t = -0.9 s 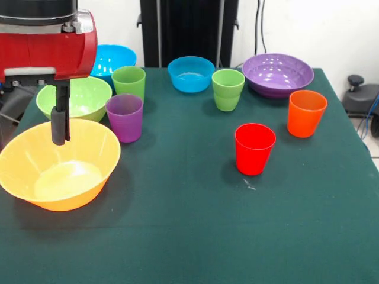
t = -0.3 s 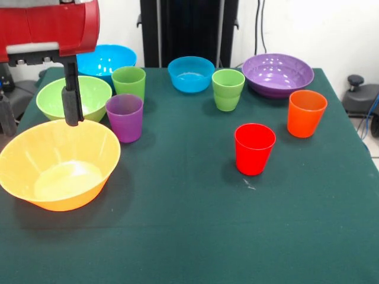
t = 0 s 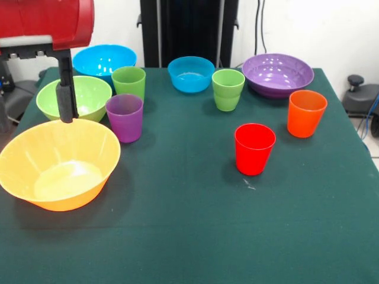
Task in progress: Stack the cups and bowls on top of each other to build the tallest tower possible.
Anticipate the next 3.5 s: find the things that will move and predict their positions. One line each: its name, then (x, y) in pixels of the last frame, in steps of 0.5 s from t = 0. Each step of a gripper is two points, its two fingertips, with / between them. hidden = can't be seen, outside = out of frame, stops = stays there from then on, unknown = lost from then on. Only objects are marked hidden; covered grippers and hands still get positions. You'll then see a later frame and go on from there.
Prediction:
gripper: (69, 120)/(20, 128) (66, 119)/(15, 126) (79, 129)/(31, 137) (90, 147)/(47, 149) (78, 147)/(42, 139) (45, 129)/(15, 116) (45, 142)/(18, 129) (49, 158)/(24, 145)

